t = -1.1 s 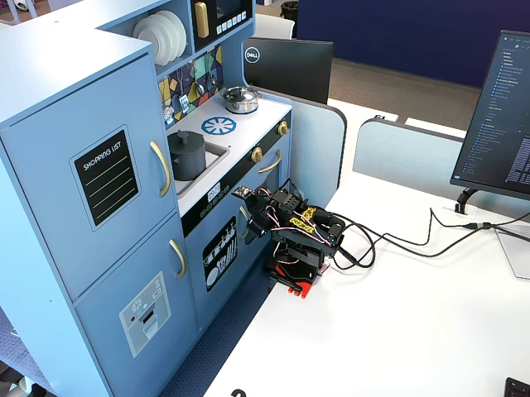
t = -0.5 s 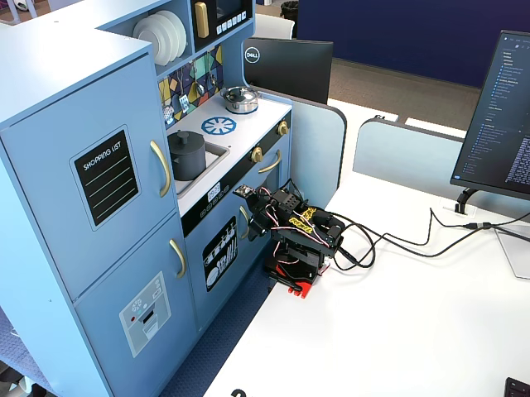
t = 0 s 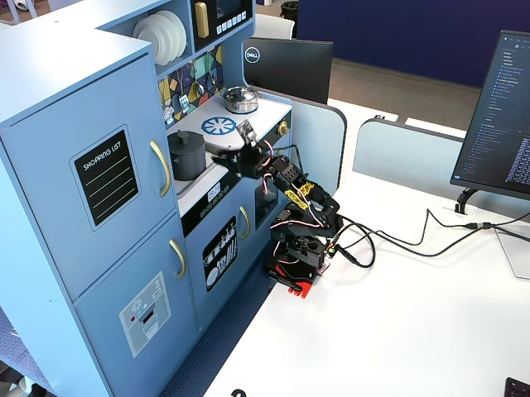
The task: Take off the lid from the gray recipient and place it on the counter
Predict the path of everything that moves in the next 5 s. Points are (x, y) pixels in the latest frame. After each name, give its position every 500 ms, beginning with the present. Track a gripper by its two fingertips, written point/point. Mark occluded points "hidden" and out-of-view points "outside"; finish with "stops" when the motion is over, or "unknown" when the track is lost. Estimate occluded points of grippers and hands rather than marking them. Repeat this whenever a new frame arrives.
gray pot lid: (185, 141) (185, 141) (185, 141) (185, 141) (190, 140) (210, 133) (230, 126) (234, 135) stops
black robot gripper: (212, 160)/(219, 154) (195, 143)/(208, 134) (183, 143)/(196, 134) (176, 143)/(186, 134) (180, 140)/(186, 135) (202, 132)/(208, 128) (225, 125)/(230, 121) (227, 132)/(232, 129) (225, 134)/(236, 128) (223, 122)/(240, 118) (238, 196)/(245, 187)

